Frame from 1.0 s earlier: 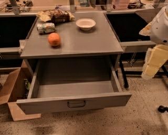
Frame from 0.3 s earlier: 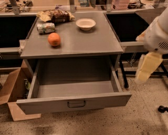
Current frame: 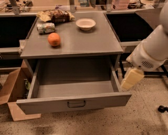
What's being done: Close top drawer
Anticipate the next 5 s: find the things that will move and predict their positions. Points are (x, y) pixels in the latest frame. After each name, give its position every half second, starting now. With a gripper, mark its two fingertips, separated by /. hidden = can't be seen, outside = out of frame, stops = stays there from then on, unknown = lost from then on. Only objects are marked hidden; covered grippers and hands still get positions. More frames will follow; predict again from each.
gray drawer with black handle: (75, 83) (75, 83) (75, 83) (75, 83) (75, 83) (74, 80) (74, 75) (74, 70) (74, 65) (74, 63) (73, 60)
robot gripper with yellow fingers: (124, 90)/(122, 86) (116, 82)/(117, 80) (113, 80)/(115, 78) (107, 94)/(109, 91) (102, 101)/(104, 98) (101, 100)/(103, 97) (103, 94)/(104, 91) (104, 87)/(106, 85) (104, 82)/(106, 80) (102, 78)/(104, 76) (102, 74)/(103, 72)

